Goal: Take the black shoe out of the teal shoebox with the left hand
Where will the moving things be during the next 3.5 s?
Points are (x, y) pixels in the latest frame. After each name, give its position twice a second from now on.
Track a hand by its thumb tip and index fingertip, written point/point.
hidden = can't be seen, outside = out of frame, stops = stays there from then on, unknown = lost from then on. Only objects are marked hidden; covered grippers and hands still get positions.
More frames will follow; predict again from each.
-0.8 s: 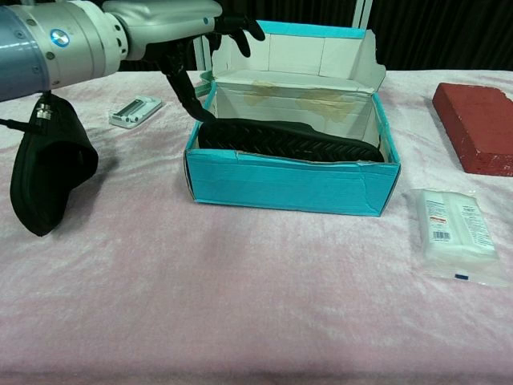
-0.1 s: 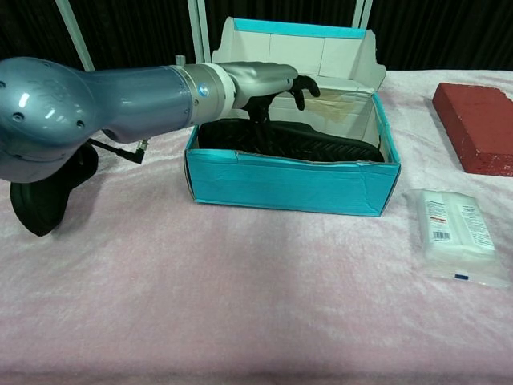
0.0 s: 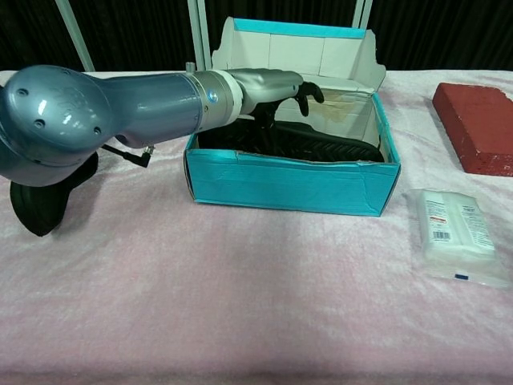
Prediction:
black shoe: (290, 145) (289, 141) (293, 134) (286, 88) (188, 36) (87, 78) (81, 152) (82, 169)
black shoe: (50, 164) (50, 164) (50, 164) (50, 164) (50, 164) (50, 164) (37, 175) (26, 181)
left robot hand: (276, 156)/(321, 101) (278, 152)/(313, 120) (287, 146)/(318, 110) (287, 93)/(308, 43) (198, 23)/(214, 5) (97, 76)/(103, 34) (105, 147)/(109, 71) outside
right robot hand: outside outside (456, 149)/(410, 107) (459, 146)/(416, 104) (501, 132)/(463, 76) outside outside outside

